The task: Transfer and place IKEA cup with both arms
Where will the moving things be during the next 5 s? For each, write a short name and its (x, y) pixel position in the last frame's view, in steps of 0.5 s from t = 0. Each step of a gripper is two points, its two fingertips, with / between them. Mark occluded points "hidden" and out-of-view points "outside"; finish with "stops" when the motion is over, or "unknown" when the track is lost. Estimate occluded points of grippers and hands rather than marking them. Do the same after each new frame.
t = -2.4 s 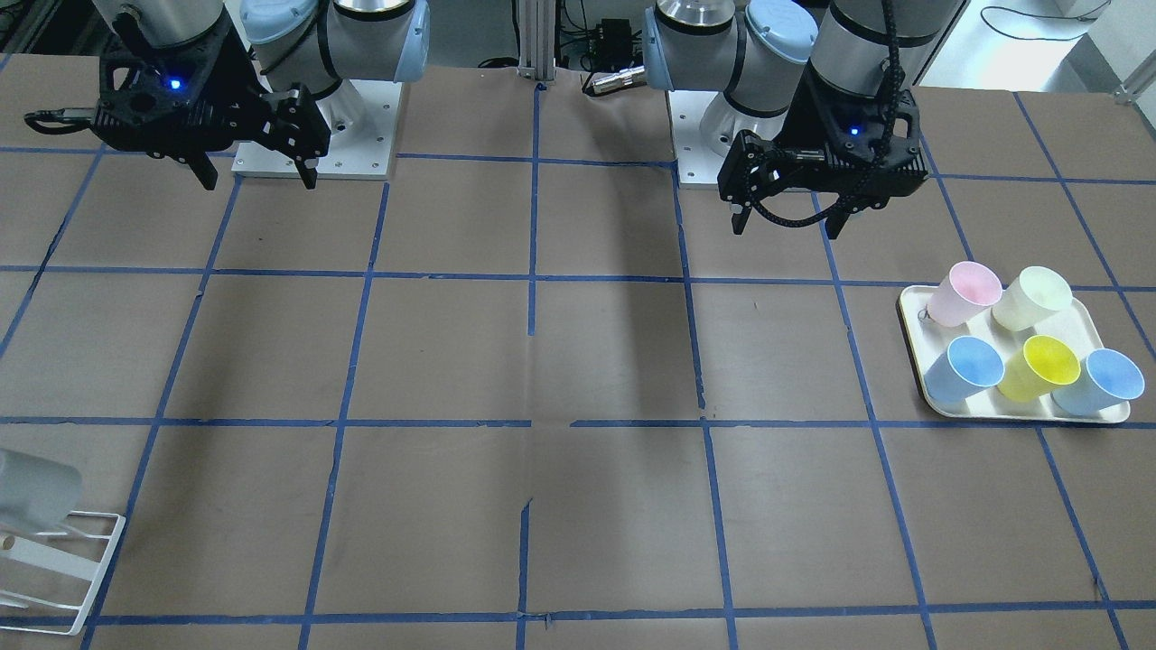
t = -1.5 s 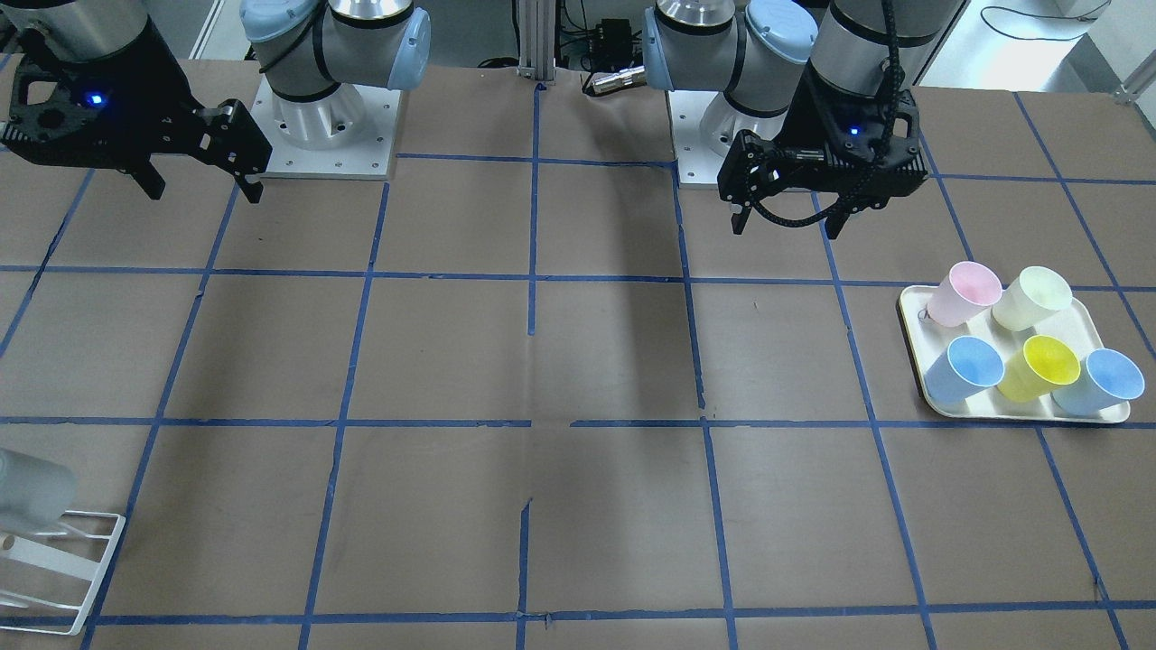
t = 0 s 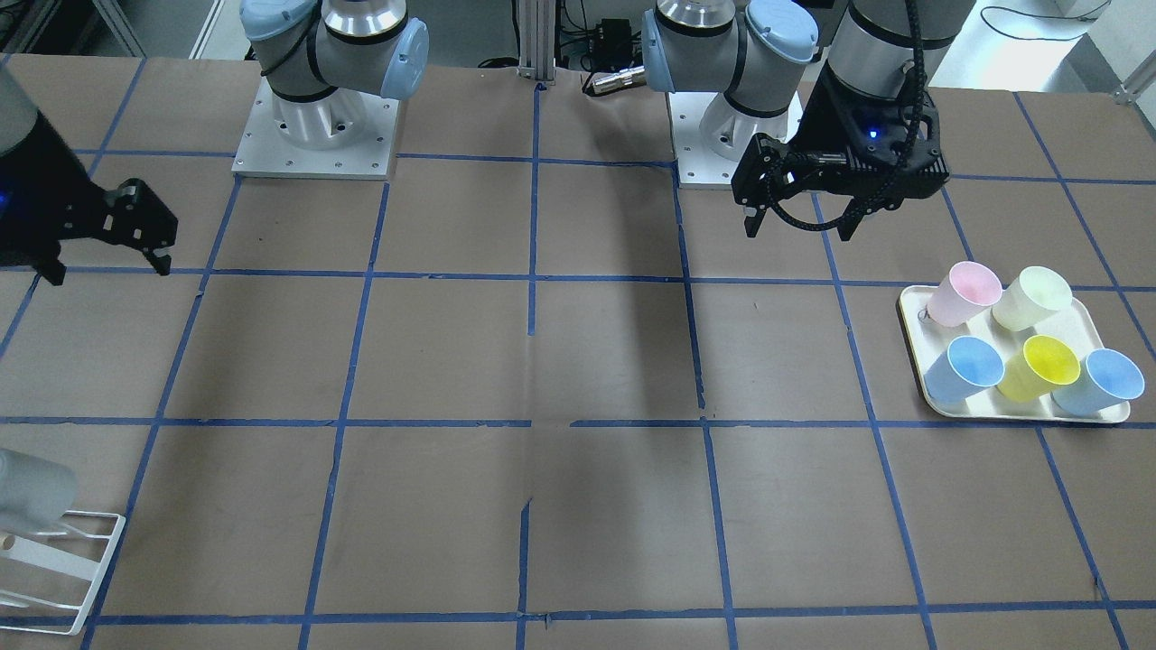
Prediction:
grey plastic cup: (31, 491) (31, 491) (31, 491) (31, 491) (31, 491) (31, 491) (29, 493) (28, 494) (16, 481) (5, 438) (41, 383)
robot's right gripper: (159, 271)/(62, 279) (60, 355)/outside (28, 412)/outside (35, 441)/outside (45, 449)/outside (54, 452)/outside (48, 457)/outside (37, 460)/outside (17, 447)/outside outside (25, 343)/outside

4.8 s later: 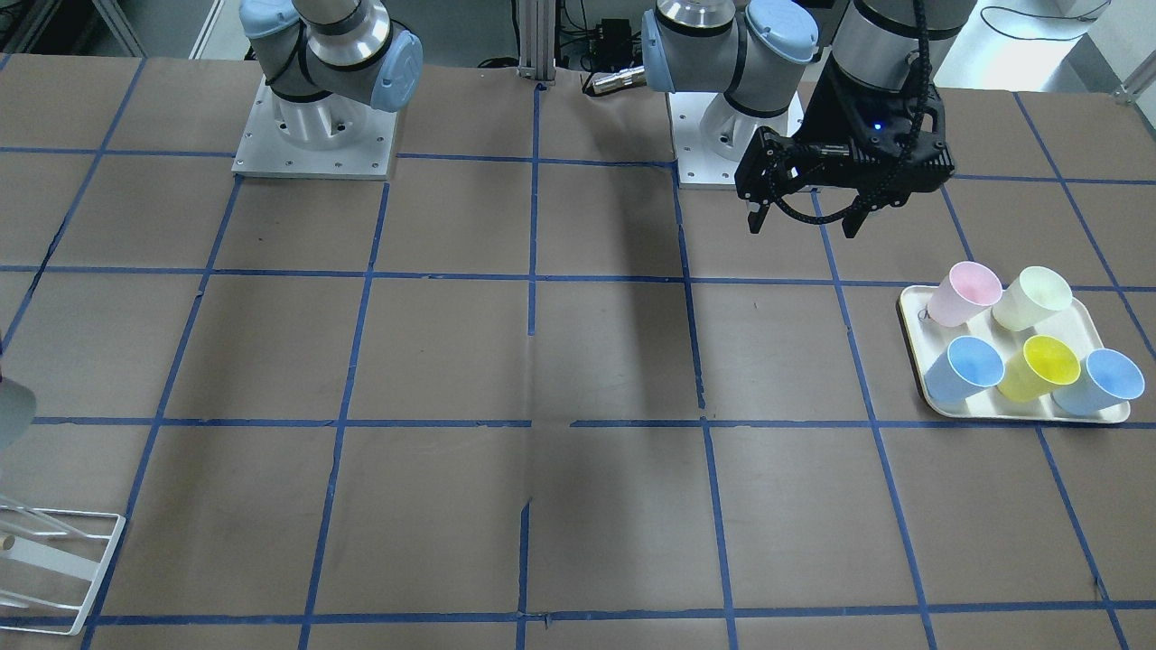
grey plastic cup: (2, 406) (86, 356) (204, 310) (328, 264) (425, 233) (473, 228) (495, 225) (517, 223) (537, 217) (552, 207) (554, 205)
robot's left gripper: (842, 233)/(757, 229) (846, 241)/(758, 231) (860, 259)/(774, 243) (868, 279)/(791, 255) (825, 292)/(774, 256) (759, 275)/(735, 229) (687, 242)/(680, 196) (656, 229)/(650, 184) (628, 219)/(614, 166) (593, 211)/(578, 150) (586, 208)/(573, 146)
robot's right gripper: outside (102, 320)/(37, 350) (268, 258)/(238, 302) (366, 206)/(359, 250) (430, 192)/(427, 235) (461, 195)/(458, 232) (489, 203)/(485, 233) (509, 201)/(504, 228) (525, 192)/(518, 219) (544, 182)/(535, 208) (547, 180)/(537, 206)

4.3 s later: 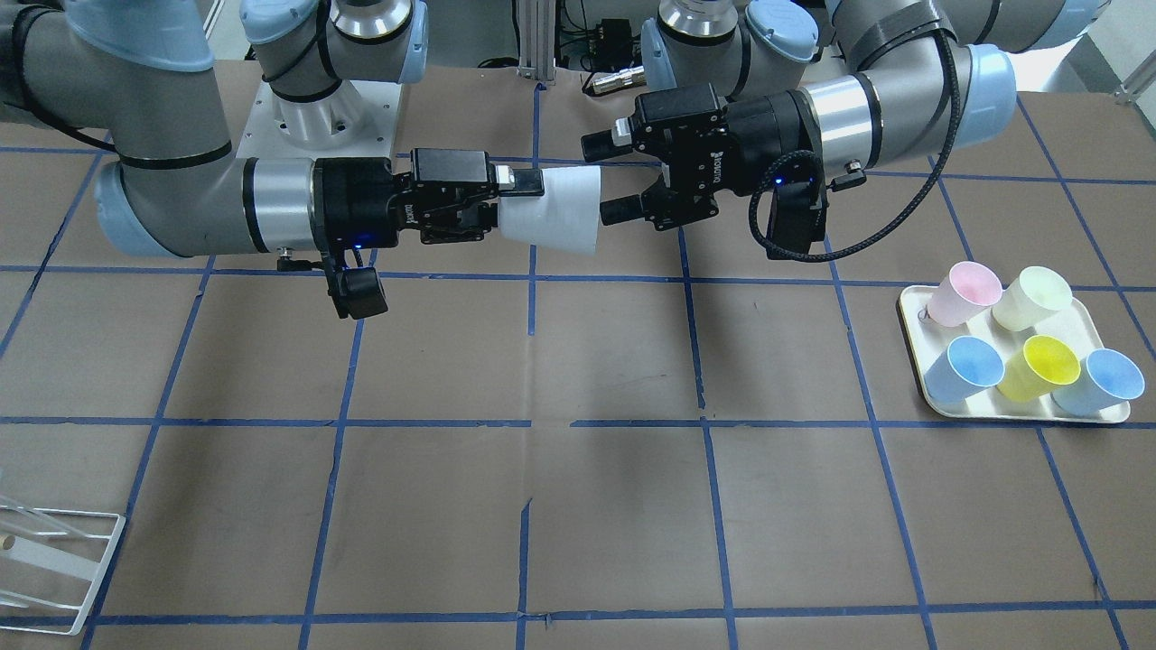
grey plastic cup: (551, 208) (554, 206) (556, 204) (558, 202) (558, 202) (558, 201) (558, 199) (581, 219) (609, 245) (639, 271) (766, 332)
robot's left gripper: (600, 213)/(583, 154) (588, 209)/(574, 147) (575, 202)/(563, 149) (573, 200)/(563, 159) (568, 194)/(561, 166) (564, 188)/(559, 170) (562, 181)/(560, 174) (562, 179)/(560, 175) (566, 179)/(565, 177) (628, 257)/(626, 255) (744, 322)/(741, 322)
robot's right gripper: (539, 184)/(530, 211) (547, 181)/(537, 207) (546, 179)/(536, 205) (546, 176)/(536, 202) (546, 175)/(536, 202) (546, 174)/(536, 201) (546, 173)/(536, 200) (534, 173)/(522, 207) (461, 197)/(457, 226) (378, 192)/(369, 219) (322, 215)/(276, 228)

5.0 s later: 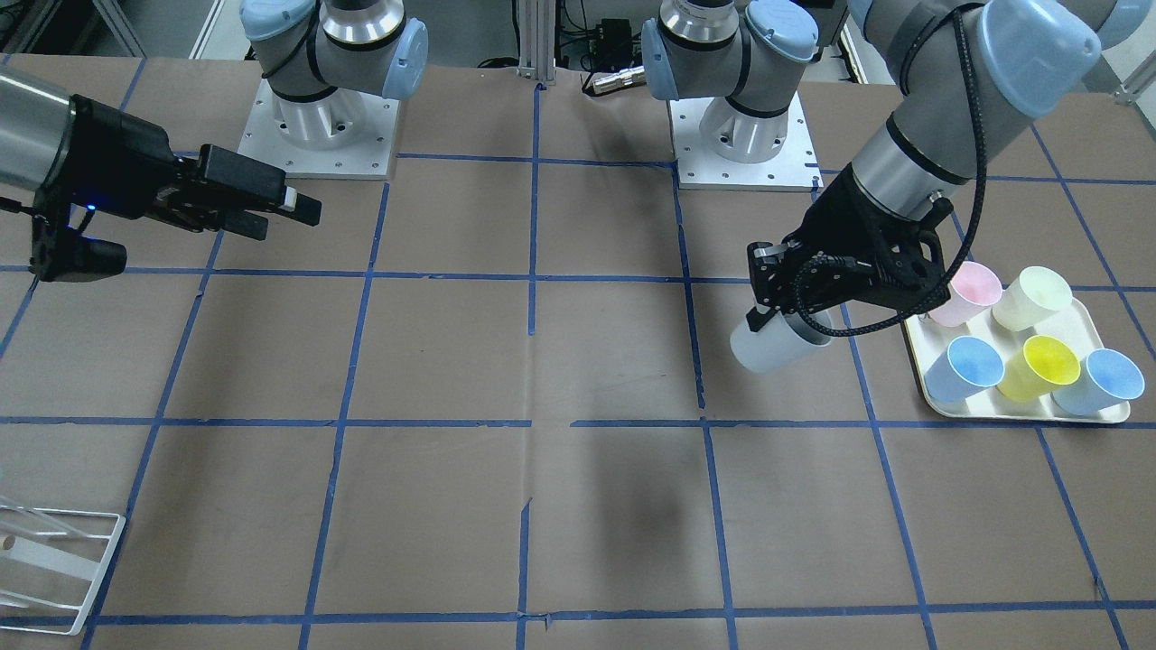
grey plastic cup: (778, 338) (902, 319) (1025, 300) (1122, 285) (1116, 284) (1103, 294) (1087, 305) (1071, 307) stops
robot's left gripper: (758, 325)/(754, 324) (932, 326)/(928, 326) (1059, 289)/(1056, 289) (1117, 268)/(1113, 267) (1107, 262)/(1104, 261) (1082, 276)/(1080, 274) (1070, 292)/(1066, 290) (1095, 307)/(1056, 281) (1128, 297)/(1070, 264) (1134, 269)/(1069, 239) (1080, 244)/(1011, 216)
robot's right gripper: (314, 217)/(265, 228) (293, 224)/(214, 215) (312, 231)/(228, 219) (309, 222)/(222, 212) (306, 219)/(220, 209) (306, 219)/(220, 209) (307, 218)/(220, 208) (306, 216)/(219, 206) (306, 204)/(218, 195) (312, 197)/(225, 188) (314, 202)/(228, 193)

